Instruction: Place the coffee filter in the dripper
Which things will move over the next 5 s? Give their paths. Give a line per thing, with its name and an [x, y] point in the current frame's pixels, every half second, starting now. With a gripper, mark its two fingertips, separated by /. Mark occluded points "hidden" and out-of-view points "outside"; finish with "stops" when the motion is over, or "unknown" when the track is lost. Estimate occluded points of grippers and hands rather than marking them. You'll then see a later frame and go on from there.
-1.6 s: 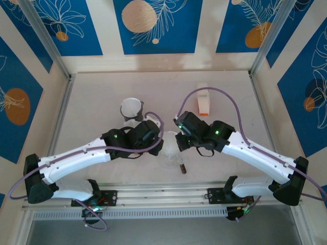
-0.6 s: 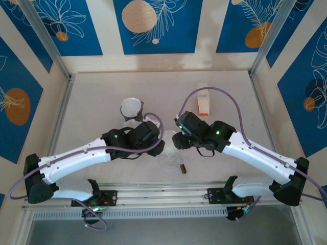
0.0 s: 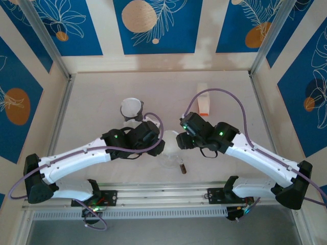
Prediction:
robot's left gripper: [154, 142]/[162, 145] [154, 142]/[162, 145] [153, 142]/[162, 145] [153, 142]/[162, 145] [153, 142]/[162, 145] [154, 142]/[162, 145] [155, 142]/[161, 145] [155, 142]/[161, 145] [154, 143]/[162, 145] [151, 140]/[164, 145] [140, 130]/[159, 135]
robot's right gripper: [181, 140]/[190, 136] [174, 140]/[187, 135] [172, 144]/[185, 139] [171, 146]/[184, 141] [171, 147]/[184, 142] [171, 147]/[184, 142] [172, 143]/[185, 138] [180, 140]/[192, 136] [180, 140]/[193, 136] [185, 137]/[198, 134] [187, 136]/[201, 134]

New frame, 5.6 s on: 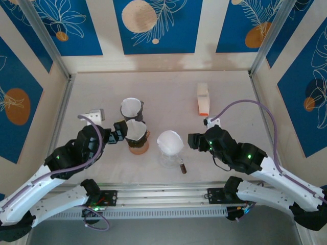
robot's left gripper: [102, 123]/[123, 121] [90, 125]/[112, 121] [81, 126]/[103, 121] [81, 125]/[100, 121] [84, 121]/[102, 117] [83, 119]/[101, 115] [88, 117]/[107, 114] [93, 118]/[111, 117] stops
robot's right gripper: [191, 135]/[205, 133] [194, 134]/[210, 134] [197, 137]/[212, 136] [198, 138]/[213, 138] [200, 140]/[216, 139] [201, 139]/[217, 139] [203, 140]/[218, 140] [201, 140]/[221, 141] [203, 134]/[223, 135] [217, 120]/[235, 129] [210, 113]/[229, 115]

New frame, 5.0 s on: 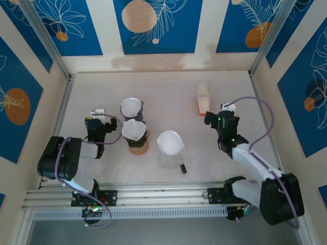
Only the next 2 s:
robot's right gripper: [211, 113]/[230, 116] [207, 114]/[225, 114] [208, 111]/[225, 111] [208, 115]/[225, 115] [208, 114]/[225, 114]

